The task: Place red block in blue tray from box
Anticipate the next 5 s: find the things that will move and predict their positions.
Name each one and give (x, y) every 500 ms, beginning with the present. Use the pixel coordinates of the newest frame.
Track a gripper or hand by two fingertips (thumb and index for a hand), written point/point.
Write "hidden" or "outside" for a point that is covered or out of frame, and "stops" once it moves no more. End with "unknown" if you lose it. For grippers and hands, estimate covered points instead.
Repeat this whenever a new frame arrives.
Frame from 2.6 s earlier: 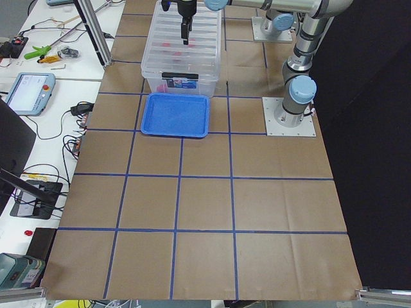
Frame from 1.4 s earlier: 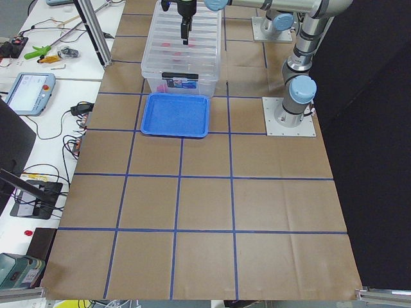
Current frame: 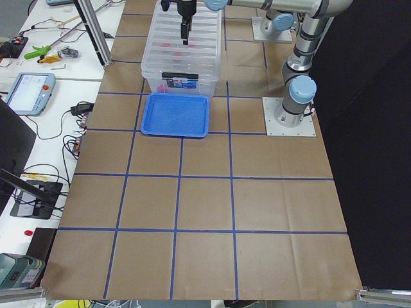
clear ribbed box lid: (184, 35) (184, 35) (184, 35) (184, 35) (184, 35) (184, 35) (184, 34) (184, 32) (185, 27) (186, 21) (187, 15)
human hand: outside outside outside (14, 27)/(17, 21) (10, 40)/(17, 36) (8, 41)/(15, 38) (7, 42)/(13, 40) stops
robot's right gripper: outside outside outside outside outside (197, 2)/outside (197, 4)/outside (199, 4)/outside outside outside outside

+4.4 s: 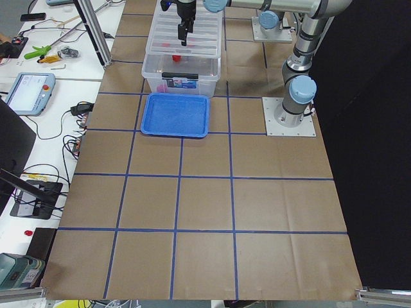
clear ribbed box lid: (186, 22) (187, 16) (187, 13) (187, 11) stops
robot's left gripper: (185, 45)/(191, 33) (182, 46)/(194, 36) (184, 45)/(200, 39) (184, 49)/(202, 47) (185, 62)/(201, 63) (185, 73)/(200, 75) (183, 79)/(198, 80) (184, 81)/(197, 82) (187, 81)/(192, 81) (188, 69)/(194, 70) (187, 58)/(194, 59)

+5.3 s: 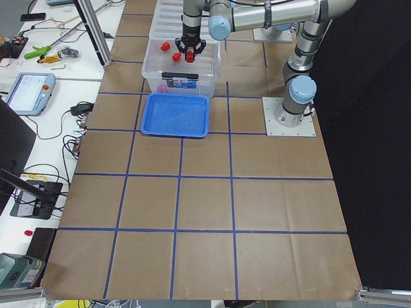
red block: (189, 57) (180, 82) (176, 100) (177, 110) (178, 113) (179, 116) stops
clear ribbed box lid: (187, 9) (187, 9) (187, 9) (187, 9) (187, 9) (187, 9) (187, 12) (186, 15) (186, 18) (185, 21) (185, 25)
robot's left gripper: (185, 68)/(192, 68) (177, 88)/(184, 88) (172, 100)/(178, 100) (175, 112)/(181, 112) (176, 115)/(183, 115) (170, 108)/(185, 108) (175, 87)/(191, 85) (180, 58)/(197, 54) (186, 42)/(201, 36) (186, 45)/(197, 34) (187, 45)/(192, 32)

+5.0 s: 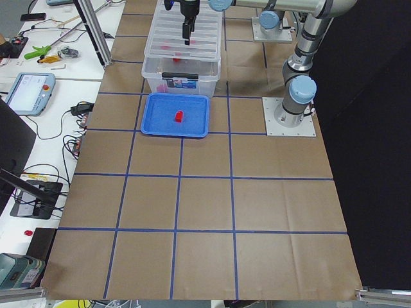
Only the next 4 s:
clear ribbed box lid: (185, 24) (185, 27) (184, 30) (184, 32) (184, 34) stops
robot's right gripper: outside outside outside (199, 3)/outside (198, 3)/outside outside outside outside outside

